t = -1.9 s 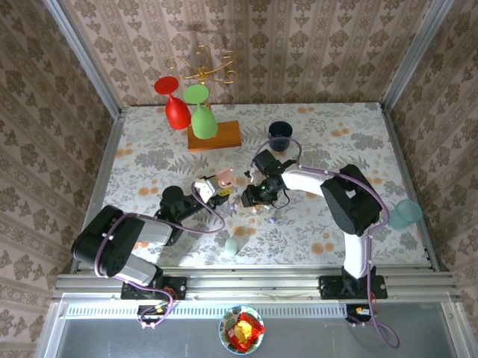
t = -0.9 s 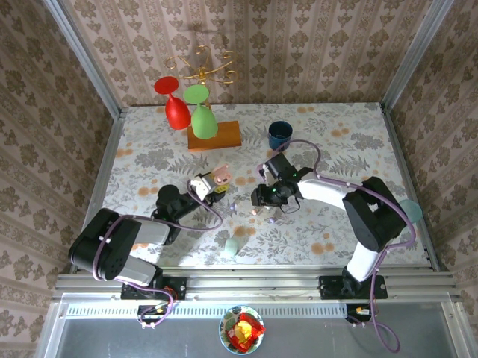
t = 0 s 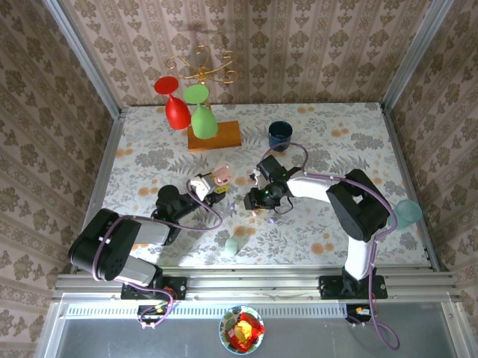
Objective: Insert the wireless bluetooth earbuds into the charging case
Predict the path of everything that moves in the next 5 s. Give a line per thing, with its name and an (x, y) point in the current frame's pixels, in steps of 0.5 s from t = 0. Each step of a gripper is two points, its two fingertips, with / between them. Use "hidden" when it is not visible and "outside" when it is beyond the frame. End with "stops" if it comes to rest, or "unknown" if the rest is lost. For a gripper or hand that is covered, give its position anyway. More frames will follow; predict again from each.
pink charging case: (221, 175) (221, 175) (221, 175) (221, 175) (221, 176) (222, 176) (222, 176) (222, 176) (222, 177) (227, 179) (232, 186)
pink earbud: (254, 213) (253, 222) hidden hidden hidden (253, 227) (253, 227) (253, 231) (254, 227) (255, 206) (248, 195)
robot's left gripper: (222, 177)/(228, 184) (222, 177)/(228, 184) (222, 177)/(228, 184) (222, 177)/(228, 184) (223, 177)/(228, 184) (223, 178)/(228, 185) (223, 178)/(228, 185) (223, 178)/(228, 185) (223, 178)/(228, 185) (226, 180)/(231, 188) (232, 189)/(236, 196)
robot's right gripper: (246, 208)/(255, 208) (247, 218)/(256, 218) (247, 220)/(255, 219) (250, 226)/(258, 226) (250, 229)/(259, 228) (248, 221)/(256, 220) (248, 223)/(254, 223) (249, 228)/(256, 228) (252, 228)/(256, 228) (256, 204)/(259, 203) (249, 187)/(252, 185)

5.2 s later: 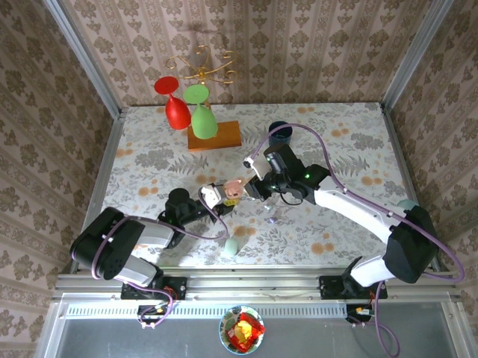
pink charging case: (234, 189) (235, 190) (235, 191) (235, 191) (235, 190) (235, 188) (235, 185) (237, 175) (245, 173) (250, 174) (266, 179)
robot's left gripper: (233, 190)/(237, 198) (234, 191)/(238, 199) (234, 192)/(238, 200) (234, 193)/(238, 200) (234, 193)/(238, 200) (234, 193)/(238, 200) (233, 189)/(238, 197) (238, 174)/(243, 181) (248, 170)/(252, 178) (244, 165)/(255, 186) (225, 165)/(244, 184)
robot's right gripper: (246, 187)/(249, 184) (242, 191)/(245, 188) (240, 191)/(243, 188) (241, 192)/(244, 189) (239, 197)/(245, 190) (237, 180)/(249, 172) (235, 180)/(248, 173) (250, 166)/(261, 167) (246, 166)/(251, 171) (250, 168)/(251, 170) (282, 168)/(285, 170)

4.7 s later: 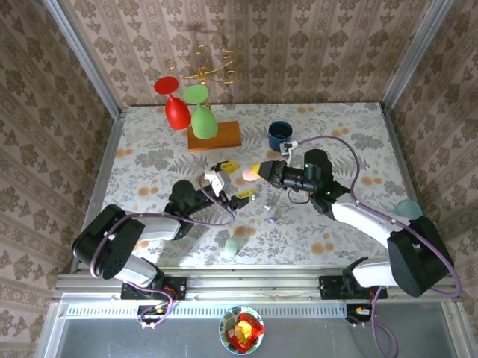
pink charging case: (251, 175) (273, 181) (286, 185) (286, 187) stops
robot's left gripper: (240, 167)/(253, 188) (221, 166)/(241, 184) (212, 187)/(234, 200) (207, 211)/(233, 216) (220, 230)/(247, 233) (223, 245)/(245, 247) (227, 251)/(242, 252) (227, 251)/(242, 251) (232, 245)/(248, 246) (231, 250)/(245, 252) (232, 246)/(242, 248)
robot's right gripper: (254, 168)/(256, 170) (287, 168)/(290, 170) (286, 182)/(290, 185) (284, 171)/(303, 180) (287, 168)/(307, 174) (288, 168)/(309, 174) (292, 165)/(314, 172) stops

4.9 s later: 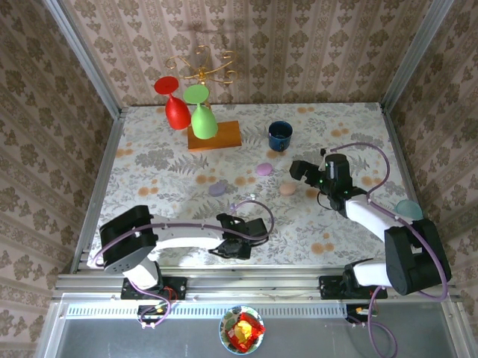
mint green charging case: hidden hidden hidden (259, 203) (259, 204) (259, 201) (259, 187) (260, 161) (257, 153) (253, 152) (251, 153)
robot's left gripper: (232, 249)/(242, 250) (241, 216)/(249, 220) (250, 202)/(255, 210) (253, 201)/(257, 210) (254, 202)/(257, 211) (253, 201)/(257, 210) (245, 181)/(258, 202) (238, 160)/(253, 184) (245, 150)/(253, 171) (252, 150)/(257, 169) (253, 152)/(257, 167)
robot's right gripper: (295, 165)/(316, 172) (288, 171)/(304, 180) (276, 190)/(285, 197) (263, 205)/(270, 208) (259, 200)/(265, 202) (259, 200)/(261, 201) (266, 181)/(268, 183) (269, 157)/(269, 161) (265, 150)/(264, 154) (262, 150)/(260, 153) (260, 151)/(259, 155)

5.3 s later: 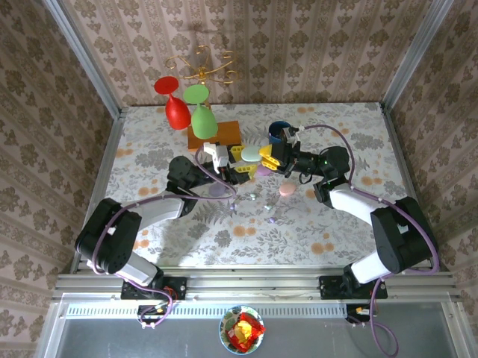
mint green charging case: (251, 154) (250, 154) (250, 155) (249, 156) (250, 155) (250, 156) (249, 156) (247, 164) (244, 172) (243, 176) (242, 177)
robot's left gripper: (253, 153)/(257, 166) (254, 152)/(257, 165) (254, 151)/(258, 166) (255, 151)/(259, 167) (254, 151)/(258, 168) (254, 152)/(258, 167) (254, 153)/(257, 164) (253, 156)/(255, 166) (247, 171)/(249, 180) (244, 175)/(246, 185) (244, 176)/(246, 186)
robot's right gripper: (260, 152)/(258, 155) (260, 152)/(258, 156) (259, 153)/(257, 156) (258, 153)/(257, 157) (259, 153)/(258, 156) (259, 153)/(258, 156) (259, 153)/(258, 156) (264, 152)/(262, 161) (250, 186)/(261, 169) (249, 179)/(261, 161) (253, 164)/(265, 151)

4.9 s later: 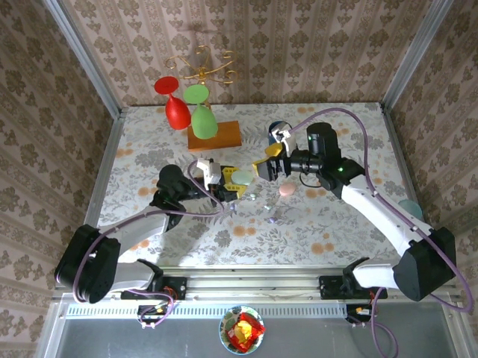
mint green charging case: (242, 177) (242, 177) (241, 176) (241, 175) (242, 173) (242, 172) (242, 172) (242, 172) (241, 170) (235, 169) (232, 169)
robot's left gripper: (244, 176)/(246, 186) (245, 176)/(246, 185) (244, 175)/(246, 184) (245, 178)/(246, 188) (245, 177)/(246, 187) (245, 172)/(246, 189) (245, 173)/(246, 188) (245, 175)/(246, 185) (244, 175)/(246, 184) (237, 171)/(240, 180) (234, 172)/(237, 181)
robot's right gripper: (254, 164)/(265, 151) (248, 183)/(257, 161) (247, 178)/(255, 161) (246, 169)/(253, 156) (245, 167)/(246, 166) (247, 162)/(247, 161) (246, 164)/(247, 163) (245, 164)/(246, 163) (244, 169)/(251, 153) (271, 163)/(283, 155) (268, 189)/(277, 190)

